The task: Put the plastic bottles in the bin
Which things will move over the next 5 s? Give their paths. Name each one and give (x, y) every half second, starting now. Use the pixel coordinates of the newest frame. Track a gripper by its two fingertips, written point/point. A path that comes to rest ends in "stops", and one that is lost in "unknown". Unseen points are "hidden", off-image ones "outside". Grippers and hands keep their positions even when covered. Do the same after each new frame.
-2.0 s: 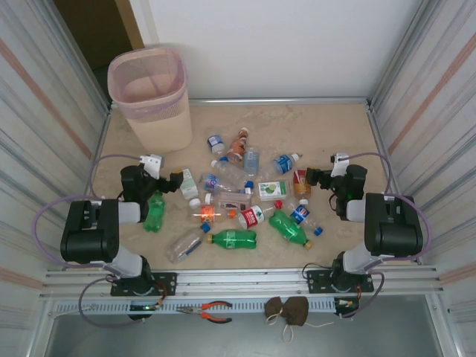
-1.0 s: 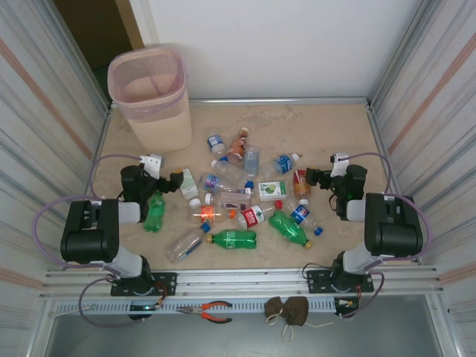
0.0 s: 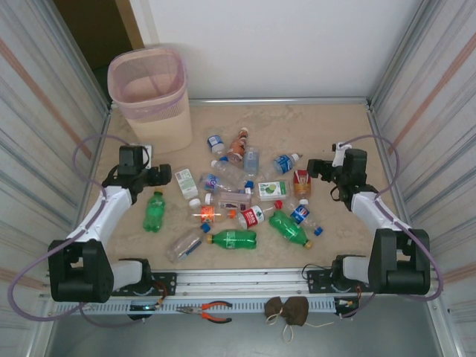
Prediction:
green bottle with yellow cap: (155, 210) (155, 210) (155, 210) (157, 210) (156, 168) (154, 115) (152, 62) (159, 74) (164, 86) (157, 102) hidden
robot's left gripper: (143, 172)/(166, 171) (144, 189)/(167, 190) (145, 197)/(168, 196) (151, 210)/(169, 208) (151, 201)/(167, 200) (149, 134)/(165, 133) (144, 59)/(161, 58) (153, 65)/(168, 65) (161, 96)/(174, 97) (157, 115)/(170, 117) (151, 115)/(168, 117)

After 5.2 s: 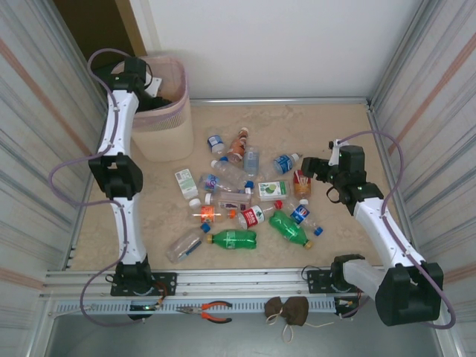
clear bottle with blue cap: (187, 243) (187, 243) (187, 243) (187, 243) (187, 243) (187, 244) (189, 247) (190, 246) (189, 233) (180, 187) (163, 120)
robot's left gripper: (149, 112)/(168, 114) (141, 91)/(162, 94) (162, 124)/(182, 129) (179, 192)/(199, 197) (175, 232)/(200, 237) (172, 241)/(199, 245) (183, 244)/(202, 247) (186, 246)/(200, 248) (187, 234)/(200, 237) (181, 190)/(194, 191) (172, 109)/(185, 111)

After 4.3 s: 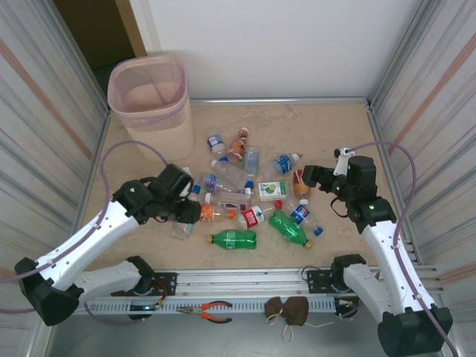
clear bottle with blue cap: (187, 213) (169, 147) (152, 80) (147, 76) (151, 98) (152, 109) hidden hidden hidden hidden hidden
robot's left gripper: (184, 212)/(197, 214) (179, 140)/(192, 142) (151, 75)/(164, 75) (144, 76)/(156, 75) (150, 109)/(162, 107) (151, 117)/(166, 116) (149, 110)/(166, 107) (136, 82)/(155, 80) (144, 120)/(164, 119) (161, 169)/(180, 167) (171, 180)/(190, 174)
robot's right gripper: (307, 169)/(329, 171) (309, 162)/(332, 165) (313, 157)/(336, 161) (316, 156)/(340, 160) (315, 156)/(338, 160) (313, 160)/(336, 165) (312, 164)/(336, 169) (312, 165)/(336, 169) (309, 170)/(332, 174) stops

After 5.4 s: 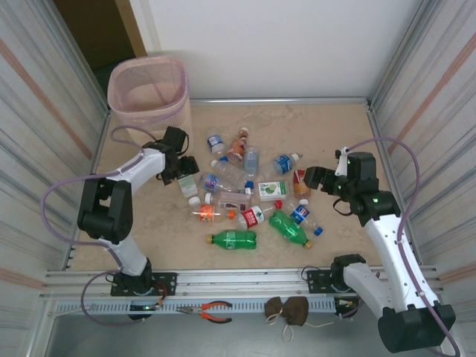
white-label bottle with white cap: (187, 184) (187, 184) (185, 184) (179, 182) (170, 167) (155, 129) (142, 92) (137, 78) (143, 92) (149, 106) hidden
robot's left gripper: (175, 178)/(193, 171) (176, 180)/(194, 174) (176, 183)/(193, 177) (170, 179)/(186, 174) (159, 164)/(177, 159) (147, 125)/(167, 126) (125, 77)/(147, 80) (123, 65)/(142, 69) (132, 87)/(149, 90) (141, 107)/(157, 108) (143, 109)/(159, 110)

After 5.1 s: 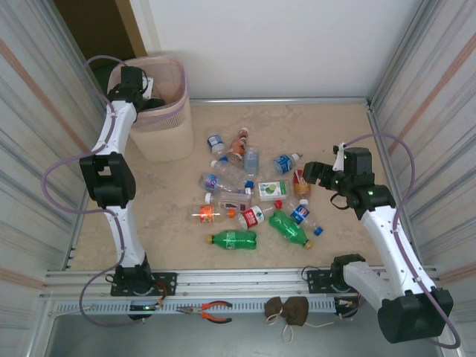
bottle with red and gold label: (302, 184) (302, 184) (302, 184) (302, 184) (302, 184) (302, 184) (305, 184) (314, 167) (295, 155) (281, 153) (274, 151)
robot's left gripper: (142, 110)/(160, 111) (142, 103)/(161, 104) (140, 84)/(160, 85) (148, 105)/(166, 105) (157, 126)/(174, 125) (162, 130)/(179, 129) (165, 130)/(181, 130) (180, 124)/(195, 126) (214, 120)/(224, 129) (253, 126)/(254, 150) (275, 142)/(271, 168)
robot's right gripper: (307, 169)/(330, 174) (308, 170)/(330, 175) (308, 169)/(331, 174) (300, 172)/(321, 176) (293, 173)/(314, 175) (292, 176)/(310, 177) (297, 175)/(312, 176) (307, 152)/(322, 155) (287, 135)/(300, 134) (276, 139)/(283, 127) (270, 145)/(274, 128)

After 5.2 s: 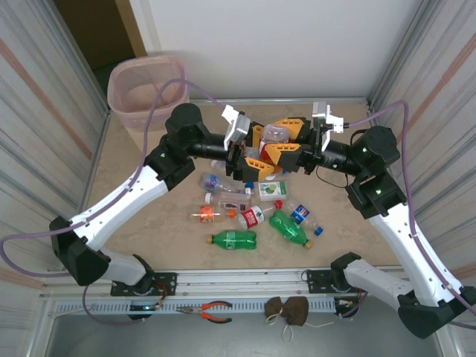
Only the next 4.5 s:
bottle with red and gold label: (273, 150) (272, 151) (266, 140) (232, 97) (177, 69) (166, 78) (167, 88) (168, 97) (168, 102) hidden
robot's left gripper: (277, 144)/(272, 170) (277, 150)/(273, 169) (275, 147)/(272, 165) (234, 95)/(242, 109) (168, 67)/(181, 68) (162, 85)/(174, 83) (169, 109)/(180, 106) (166, 111)/(182, 107) (166, 105)/(181, 102) (158, 81)/(174, 79)
robot's right gripper: (269, 145)/(273, 128) (269, 145)/(273, 128) (275, 147)/(285, 123) (289, 146)/(305, 124) (292, 147)/(309, 129) (293, 147)/(311, 130) (295, 148)/(313, 131) (296, 148)/(315, 131) (295, 148)/(315, 133) (296, 140)/(316, 138)

